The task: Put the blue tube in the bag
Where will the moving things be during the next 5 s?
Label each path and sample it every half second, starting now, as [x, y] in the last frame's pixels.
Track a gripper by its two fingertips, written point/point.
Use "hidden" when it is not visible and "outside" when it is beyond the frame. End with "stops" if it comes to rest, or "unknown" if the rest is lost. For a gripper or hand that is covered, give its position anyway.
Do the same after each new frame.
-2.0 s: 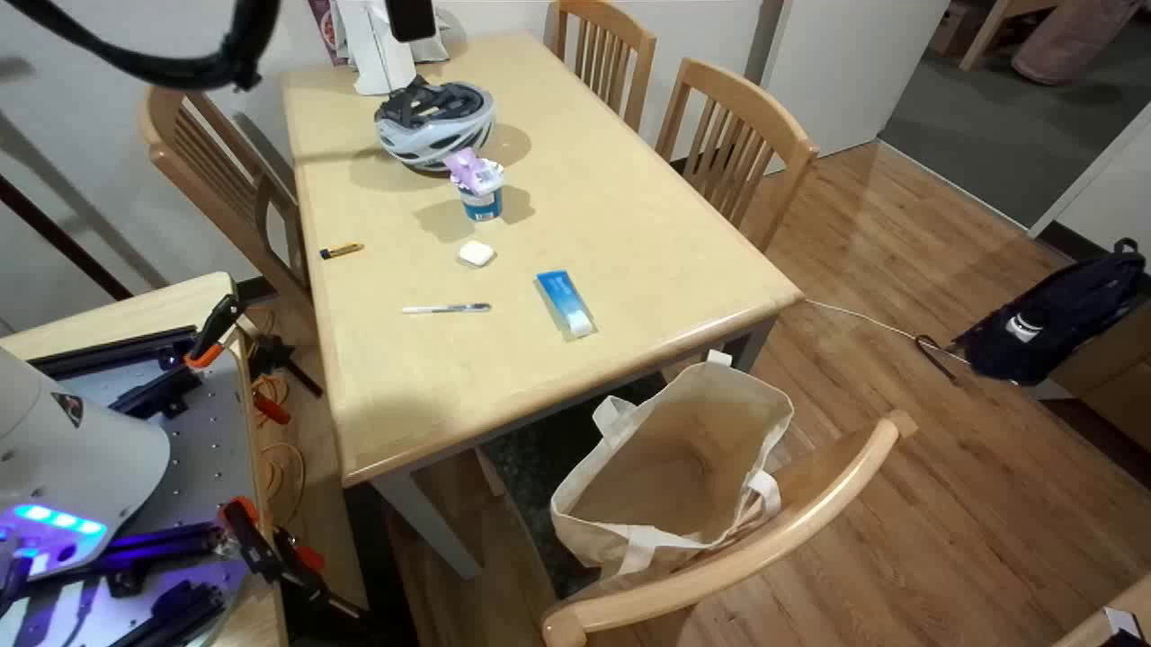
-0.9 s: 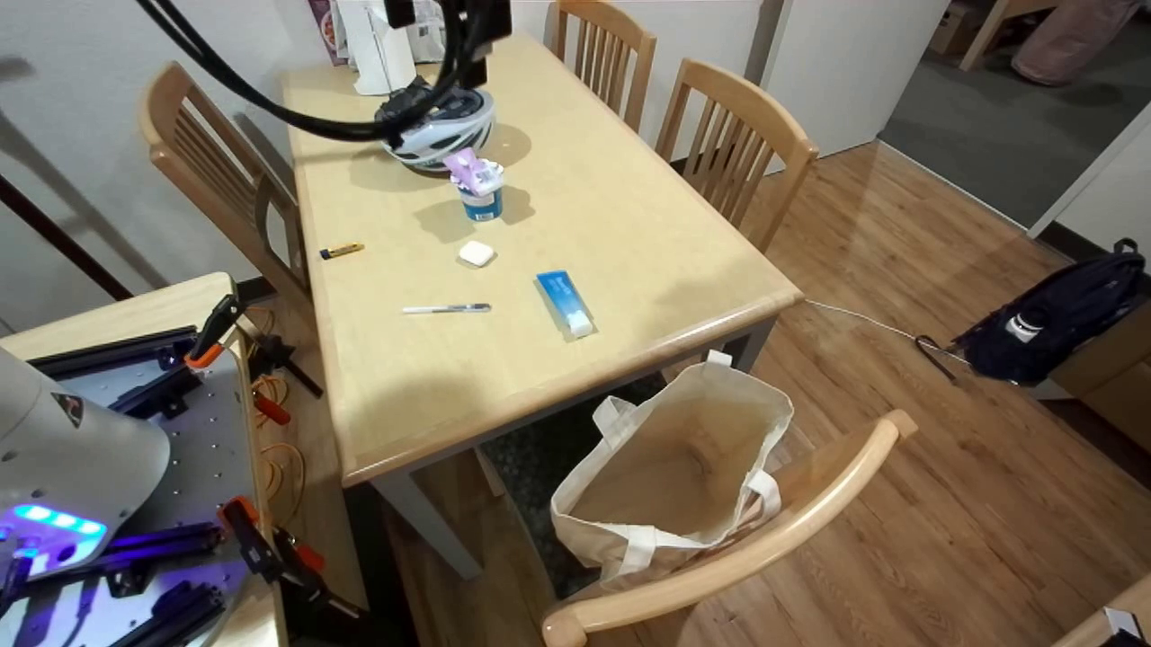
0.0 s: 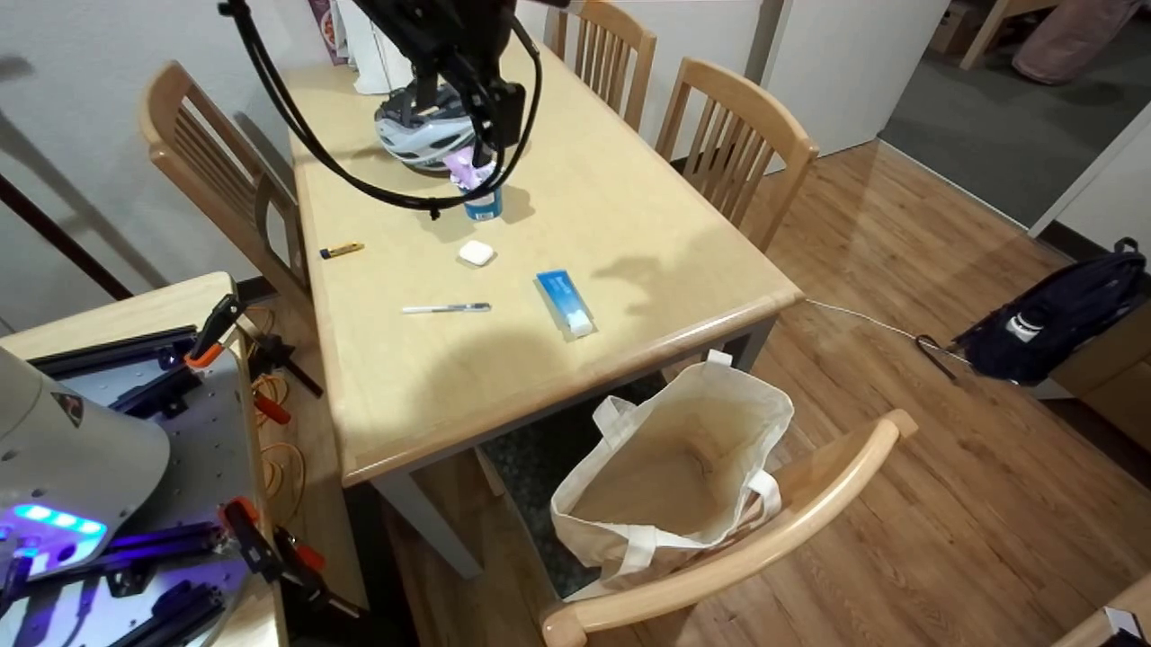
gripper: [478, 165]/[429, 111] [550, 199]/[492, 166] [557, 196]/[493, 172] [559, 188]/[497, 173] [584, 181]/[527, 185] [575, 189]/[523, 199] [565, 207]/[517, 217] [567, 226]/[518, 231] [571, 228]/[522, 232] [572, 245]/[524, 250] [581, 243]/[534, 252]

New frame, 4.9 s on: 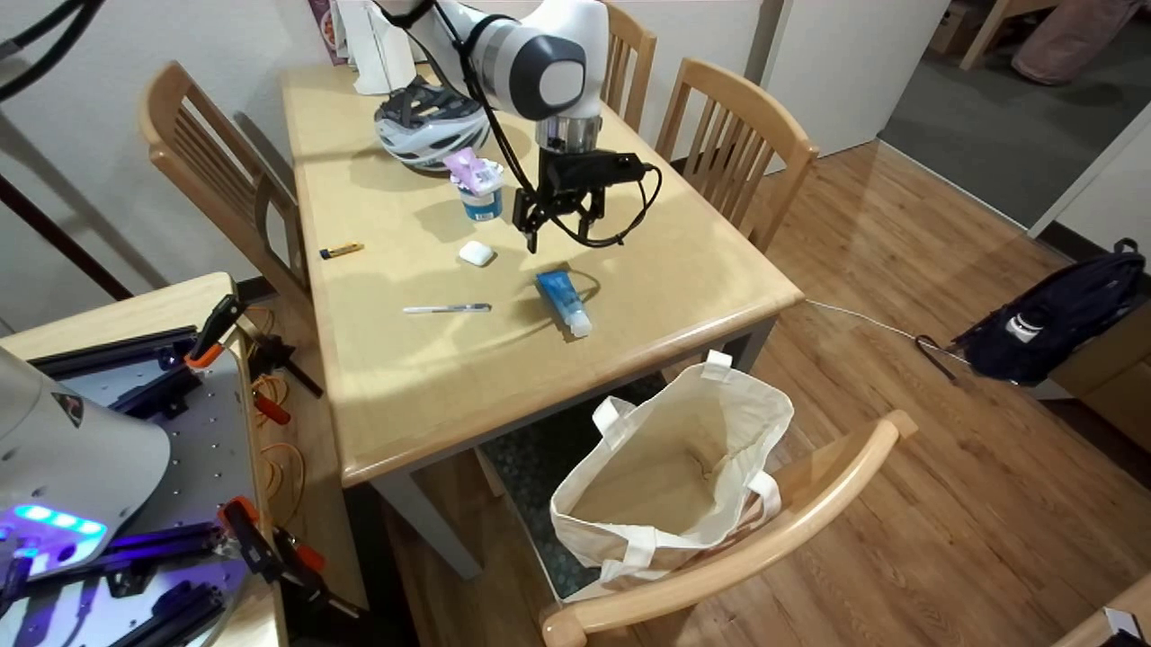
gripper: [581, 243]/[534, 251] [579, 243]/[533, 251] [582, 250]/[537, 259] [567, 271]/[520, 274] [563, 277]/[515, 276] [552, 282]/[527, 283] [539, 279]/[535, 279] [554, 275]/[532, 279] [564, 258]/[533, 275] [557, 267]/[529, 282] [566, 269]/[543, 293]

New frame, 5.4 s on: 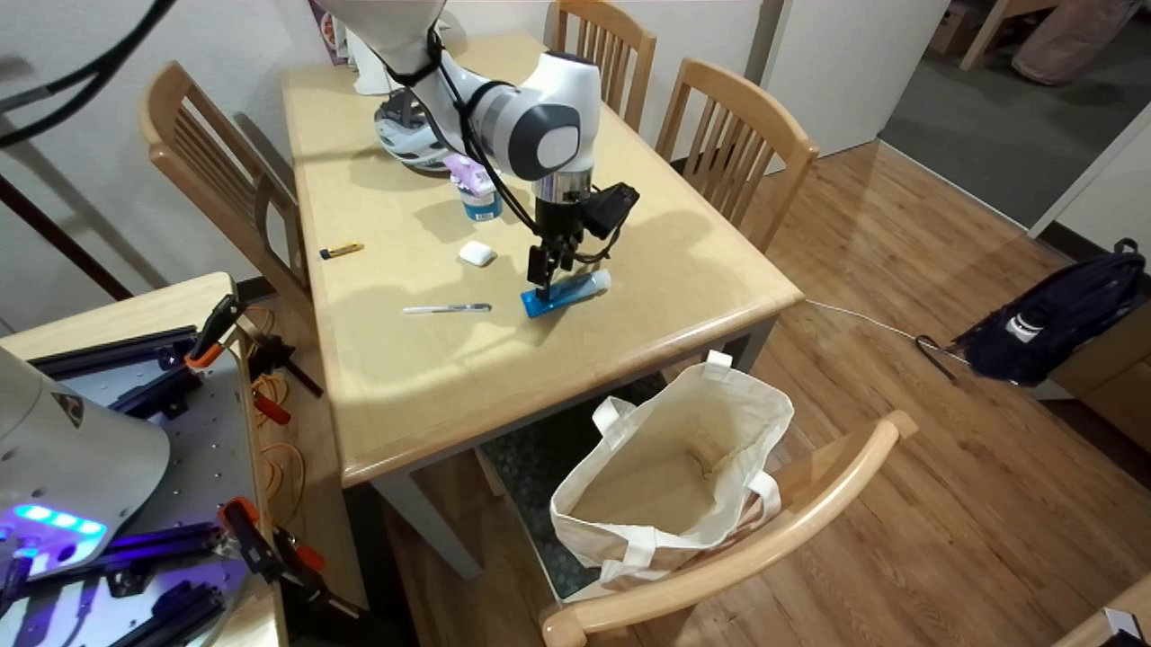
gripper: [566, 273]/[543, 297] [579, 273]/[555, 297] [577, 272]/[554, 296] [575, 242]/[561, 275] [568, 242]/[561, 276] [559, 244]/[558, 278] [551, 274]/[557, 300] [548, 276]/[551, 306] [547, 291]/[546, 317] [548, 302]/[548, 311] [567, 308]/[567, 308]

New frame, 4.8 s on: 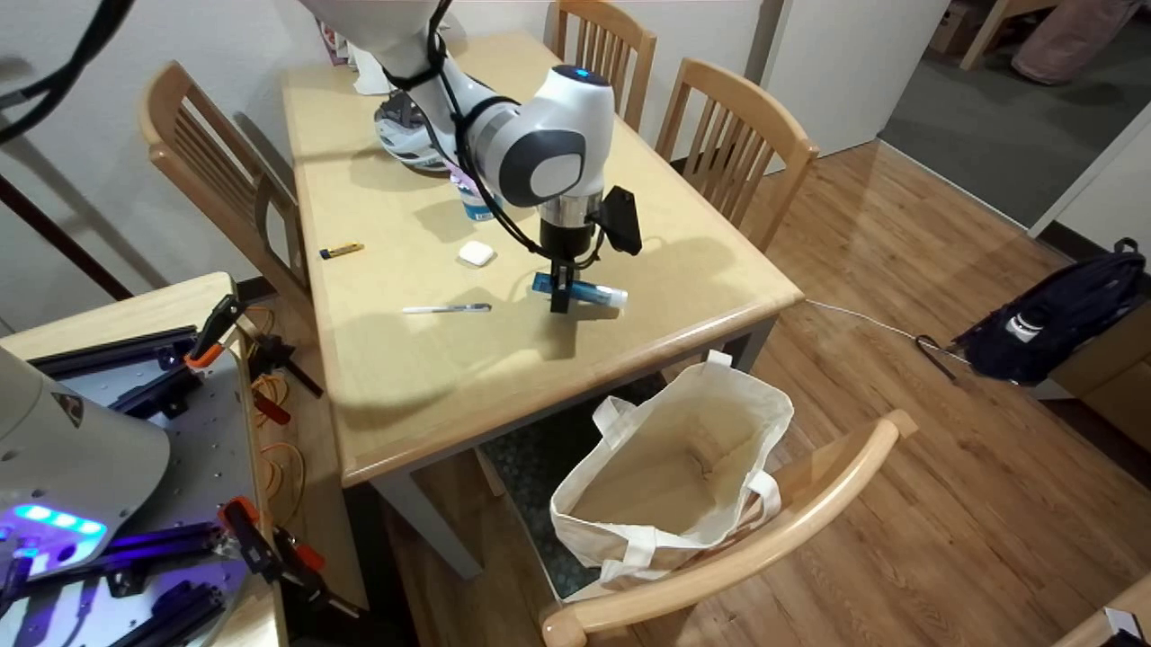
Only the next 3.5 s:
blue tube with white cap: [579, 289] [596, 288] [618, 319] [651, 370] [665, 397] [689, 397] [698, 455] [705, 516]
gripper: [558, 307]/[558, 308] [576, 308]/[576, 308] [588, 331]/[588, 331] [620, 383]/[620, 383] [631, 388]/[631, 388] [659, 371]/[653, 379] [692, 361]/[668, 397] [729, 367]/[697, 420]

